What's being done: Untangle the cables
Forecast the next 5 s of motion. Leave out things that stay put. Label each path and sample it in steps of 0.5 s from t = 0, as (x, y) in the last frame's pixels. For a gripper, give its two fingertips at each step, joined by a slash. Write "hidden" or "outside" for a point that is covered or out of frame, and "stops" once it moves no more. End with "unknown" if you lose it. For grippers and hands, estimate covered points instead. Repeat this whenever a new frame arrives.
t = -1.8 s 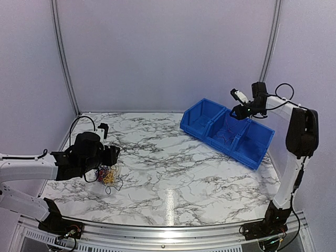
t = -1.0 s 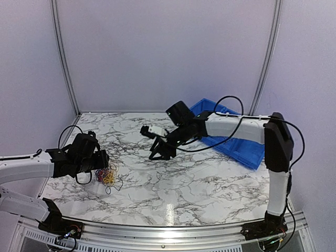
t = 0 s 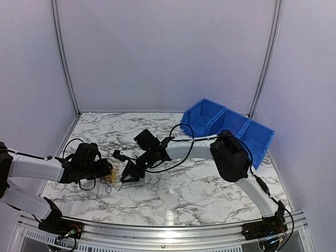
tangled multicolour cable bundle: (108, 175) (109, 175) (108, 173) hidden hidden (113, 172) (114, 173) (114, 173) (116, 172) (122, 165) (120, 163)
black cable: (112, 182) (114, 181) (115, 168) (122, 161) (124, 156) (127, 145) (130, 140) (132, 139) (138, 128) (160, 107) (190, 98)
yellow cable: (111, 176) (112, 176) (111, 176) hidden hidden (117, 172) (118, 173) (118, 173) (119, 172) (126, 164) (124, 162)
yellow cable: (110, 177) (111, 177) (110, 177) hidden hidden (117, 174) (117, 175) (117, 175) (119, 174) (125, 165) (124, 163)
robot's left gripper: (102, 169)/(111, 166) (101, 169)/(111, 166) (101, 151)/(111, 151) (119, 160)/(129, 168) (116, 165)/(121, 169) (111, 170)/(114, 171) (106, 154)/(116, 158) (120, 143)/(130, 150) (119, 156)/(122, 157) (118, 166)/(121, 167) (118, 166)/(121, 167)
robot's right gripper: (122, 182)/(123, 176) (118, 177)/(118, 177) (123, 151)/(123, 151) (131, 142)/(131, 142) (136, 128)/(136, 128) (147, 97)/(147, 97) (148, 96)/(148, 96) (146, 98)/(146, 98) (160, 79)/(160, 79) (199, 42)/(200, 42) (243, 25)/(243, 25)

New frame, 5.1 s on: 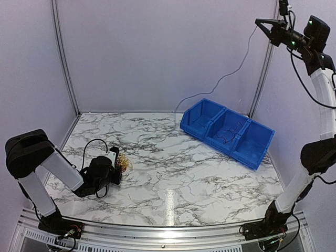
tangled multicolour cable bundle: (120, 163) (120, 164) (119, 164) (118, 165) (117, 165) (116, 165) stops
black cable: (217, 83) (215, 86) (212, 89) (199, 104) (192, 117) (194, 112) (200, 108) (199, 119) (195, 130) (194, 132) (193, 133)
yellow cable: (124, 162) (123, 162) (123, 163) (122, 164) (121, 165) (120, 165) stops
yellow cable: (123, 163) (123, 163) (122, 164) (121, 165) (120, 165) (120, 166) stops
robot's left gripper: (118, 166)/(120, 167) (117, 166)/(120, 167) (115, 167)/(119, 168) (113, 166)/(118, 167) (111, 166)/(117, 167) (110, 167)/(116, 168) (109, 167)/(116, 168) (108, 168)/(115, 169) (106, 167)/(114, 168) (107, 164)/(115, 165) (106, 162)/(115, 162)
robot's right gripper: (255, 22)/(255, 22) (259, 23)/(259, 23) (245, 18)/(245, 18) (221, 53)/(221, 53) (217, 86)/(217, 86) (212, 57)/(212, 57) (221, 55)/(221, 55) (215, 78)/(215, 78) (208, 92)/(214, 89) (190, 135)/(192, 132) (190, 147)/(196, 144)

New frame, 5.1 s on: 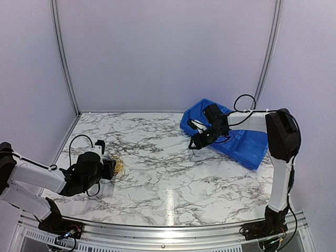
black cable: (193, 133) (193, 133) (193, 133) (193, 132) (196, 125) (199, 123) stops
robot's left gripper: (106, 161)/(115, 162) (104, 162)/(113, 163) (103, 162)/(113, 163) (104, 155)/(114, 155) (104, 152)/(115, 152) (99, 117)/(120, 109) (102, 92)/(122, 77) (104, 86)/(123, 70) (93, 136)/(115, 138) (67, 142)/(89, 142) (70, 141)/(92, 142)
robot's right gripper: (190, 147)/(196, 145) (191, 146)/(195, 145) (190, 148)/(197, 147) (190, 146)/(191, 146) (194, 112)/(194, 112) (201, 110)/(207, 108) (199, 111)/(206, 108) (170, 135)/(175, 129) (132, 166)/(134, 157) (123, 169)/(125, 162) (123, 170)/(124, 167)

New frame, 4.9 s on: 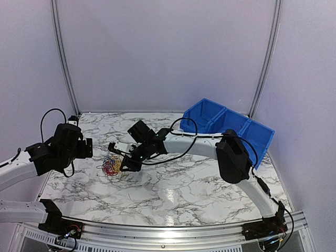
tangled multicolour cable bundle: (113, 166) (114, 167) (122, 170) (123, 169) (123, 168) (123, 166) (119, 165) (118, 164) (118, 164) (118, 164) hidden
yellow cable: (118, 166) (119, 165) (122, 162) (125, 161) (126, 162) (126, 158) (121, 118) (135, 111) (149, 140) (147, 145) (163, 127)
yellow cable: (118, 166) (118, 166) (122, 164) (125, 163) (125, 164) (126, 164) (122, 160) (120, 159) (120, 159) (120, 159) hidden
robot's left gripper: (67, 142)/(90, 142) (82, 144)/(103, 144) (97, 156)/(113, 158) (106, 157)/(119, 159) (109, 153)/(123, 155) (109, 153)/(122, 152) (104, 154)/(116, 152) (101, 153)/(114, 152) (100, 129)/(115, 130) (132, 123)/(145, 129) (143, 133)/(155, 137)
robot's right gripper: (122, 170)/(123, 165) (127, 169)/(127, 169) (123, 155)/(123, 155) (128, 154)/(128, 154) (128, 154)/(128, 154) (126, 154)/(126, 154) (125, 104)/(125, 104) (146, 92)/(146, 91) (153, 127)/(153, 127) (150, 131)/(150, 131) (153, 129)/(153, 129)

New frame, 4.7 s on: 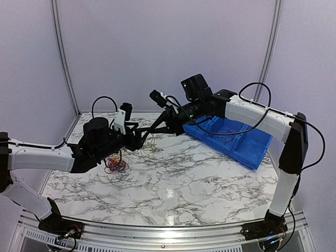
yellow cable: (146, 145) (173, 114) (215, 101) (248, 126) (251, 148) (250, 148) hidden hidden hidden (250, 148) hidden
robot's left gripper: (137, 125)/(150, 130) (144, 136)/(156, 139) (142, 137)/(155, 140) (128, 126)/(142, 128) (115, 128)/(131, 129) (100, 145)/(116, 143) (100, 156)/(115, 153) (101, 159)/(116, 156) (101, 160)/(116, 157) (108, 161)/(122, 159) (102, 162)/(115, 159)
robot's right gripper: (150, 131)/(150, 131) (165, 110)/(165, 109) (229, 86)/(229, 86) (260, 117)/(260, 117) (259, 130)/(264, 127) (199, 132)/(202, 127) (148, 153)/(150, 148) (132, 158)/(135, 152) (129, 161)/(130, 157) (128, 156)/(128, 156) (130, 155)/(130, 155)

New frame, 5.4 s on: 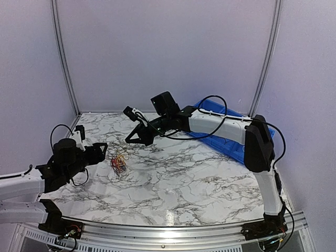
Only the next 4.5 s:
tangled multicolour cable bundle: (119, 164) (120, 164) (127, 165) (140, 167) (139, 169) (136, 169) (133, 169) (132, 169) stops
yellow cable: (121, 157) (122, 158) (128, 159) (136, 159) (135, 160) (131, 162) (125, 157) (116, 142) (100, 117) (90, 94)
robot's left gripper: (93, 148)/(106, 145) (105, 152)/(116, 153) (122, 139)/(133, 145) (119, 133)/(132, 141) (123, 131)/(132, 137) (123, 134)/(123, 135) (115, 137)/(116, 137) (102, 116)/(103, 116) (73, 54)/(73, 54) outside
robot's right gripper: (127, 141)/(127, 141) (127, 145)/(127, 145) (126, 139)/(126, 139) (127, 133)/(127, 133) (129, 133)/(129, 133) (136, 144)/(140, 137) (130, 164)/(135, 154) (130, 166)/(130, 165) stops

